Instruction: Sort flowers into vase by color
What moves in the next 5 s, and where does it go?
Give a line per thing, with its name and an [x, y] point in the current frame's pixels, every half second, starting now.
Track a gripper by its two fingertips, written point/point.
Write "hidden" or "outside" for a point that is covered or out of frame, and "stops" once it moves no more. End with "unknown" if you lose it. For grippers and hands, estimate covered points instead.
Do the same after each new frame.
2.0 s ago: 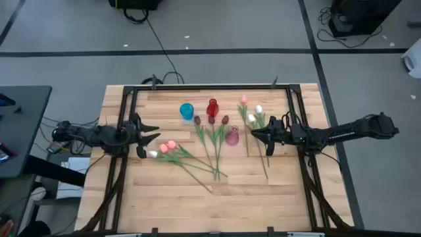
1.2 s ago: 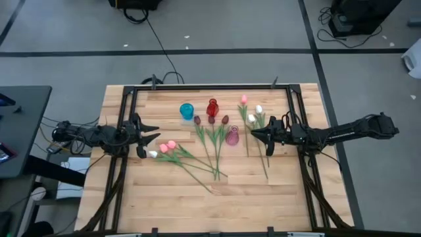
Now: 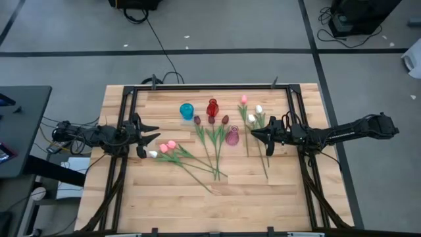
white tulip: [262, 129] [262, 129] [262, 129] [262, 129] [262, 129] [262, 129] [262, 129] [262, 129] [262, 129] [263, 131] [262, 117]
robot's left gripper: [159, 128]/[160, 134] [159, 128]/[160, 134] [156, 124]/[157, 129] [150, 118]/[151, 123] [150, 118]/[150, 123] [150, 117]/[151, 123] [157, 118]/[158, 123] [160, 119]/[162, 124] [161, 121]/[163, 126] stops
robot's right gripper: [251, 133]/[251, 131] [251, 133]/[251, 131] [251, 132]/[251, 130] [254, 126]/[254, 124] [257, 122]/[257, 120] [255, 126]/[255, 124] [248, 128]/[249, 126] [260, 126]/[265, 123] [262, 135]/[266, 132] [263, 134]/[264, 132] [263, 120]/[263, 120]

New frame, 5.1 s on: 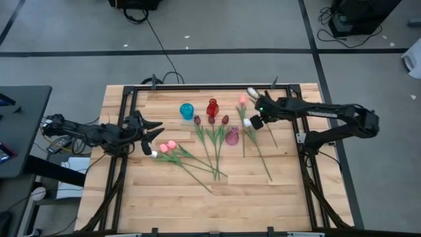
white tulip: [261, 114] [251, 110] [241, 106] [230, 101] [236, 116] [239, 114] [241, 113] [241, 113] stops
white tulip: [256, 144] [256, 144] [256, 144] [256, 144] [256, 144] [256, 144] [256, 144] [256, 144] [257, 143] [259, 134] [261, 121]
robot's left gripper: [163, 124]/[164, 129] [166, 132]/[167, 138] [165, 128]/[167, 133] [165, 128]/[167, 133] [165, 128]/[167, 133] [165, 128]/[167, 133] [165, 126]/[166, 131] [165, 126]/[166, 131] [165, 131]/[166, 136] stops
robot's right gripper: [262, 116]/[263, 116] [245, 102]/[245, 102] [237, 102]/[237, 102] [230, 108]/[230, 108] [234, 122]/[235, 117] [250, 138]/[254, 133] [256, 150]/[259, 146] [256, 147]/[259, 144] [258, 146]/[259, 146] [259, 135]/[259, 135] [262, 123]/[262, 123]

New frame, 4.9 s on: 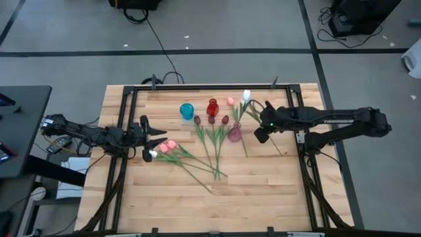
white tulip: [261, 122] [262, 115] [266, 107] [262, 103] [255, 109] [248, 114] [239, 115] [237, 112] stops
robot's left gripper: [167, 132]/[167, 138] [166, 130]/[167, 136] [165, 129]/[166, 135] [162, 128]/[164, 134] [160, 124]/[161, 129] [159, 122]/[160, 127] [158, 121]/[160, 126] [159, 121]/[160, 126] [159, 121]/[160, 126] [159, 121]/[160, 127] [171, 140]/[171, 146]
robot's right gripper: [261, 125]/[261, 125] [265, 118]/[265, 117] [268, 112]/[268, 111] [262, 111]/[262, 111] [252, 118]/[252, 117] [246, 116]/[246, 116] [239, 117]/[239, 116] [236, 121]/[239, 116] [246, 132]/[249, 125] [260, 134]/[265, 129] [264, 135]/[269, 131]

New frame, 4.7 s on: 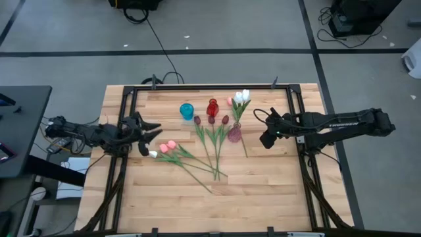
robot's left gripper: [162, 126]/[163, 131] [175, 147]/[175, 152] [184, 153]/[184, 159] [190, 155]/[190, 160] [191, 152]/[191, 157] [190, 152]/[189, 158] [186, 156]/[186, 162] [185, 160]/[184, 166] [185, 161]/[184, 167] [186, 160]/[185, 166] [189, 154]/[188, 160]
robot's right gripper: [264, 134]/[269, 129] [263, 136]/[268, 132] [251, 152]/[254, 147] [233, 169]/[235, 163] [210, 172]/[213, 165] [199, 151]/[204, 146] [203, 149]/[207, 145] [206, 148]/[206, 147] [206, 149]/[207, 149] [219, 151]/[219, 151] [214, 148]/[214, 148]

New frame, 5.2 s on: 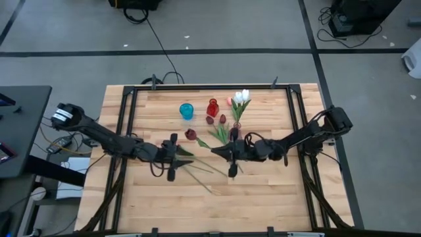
dark red tulip: [205, 146] [203, 146] [203, 145] [203, 146] [203, 146] [204, 145] [204, 144] [209, 145] [211, 143] [211, 140] [212, 136]
robot's left gripper: [194, 155]/[194, 161] [209, 151]/[210, 157] [215, 149]/[215, 155] [216, 152]/[216, 153] [217, 152]/[217, 154] [217, 149]/[217, 151] [216, 153]/[216, 153] [214, 156]/[214, 156] [214, 155]/[214, 155] [214, 152]/[214, 152] [214, 148]/[214, 152]

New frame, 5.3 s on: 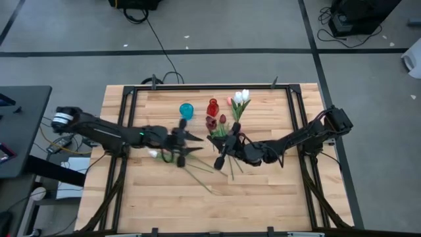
dark red tulip: [212, 133] [221, 113] [234, 74] [227, 57] [216, 61] [217, 62] [217, 64] [214, 68] [215, 71] [215, 75] [211, 80]
robot's left gripper: [203, 140]/[203, 147] [187, 137]/[187, 144] [187, 134]/[187, 141] [187, 128]/[188, 134] stops
robot's right gripper: [207, 136]/[208, 136] [211, 127]/[212, 127] [226, 84]/[226, 84] [216, 71]/[216, 71] [207, 75]/[207, 75] [213, 69]/[213, 69] [212, 76]/[212, 76] [209, 78]/[209, 78] [209, 82]/[209, 82] [210, 87]/[210, 84] [214, 95]/[215, 91]

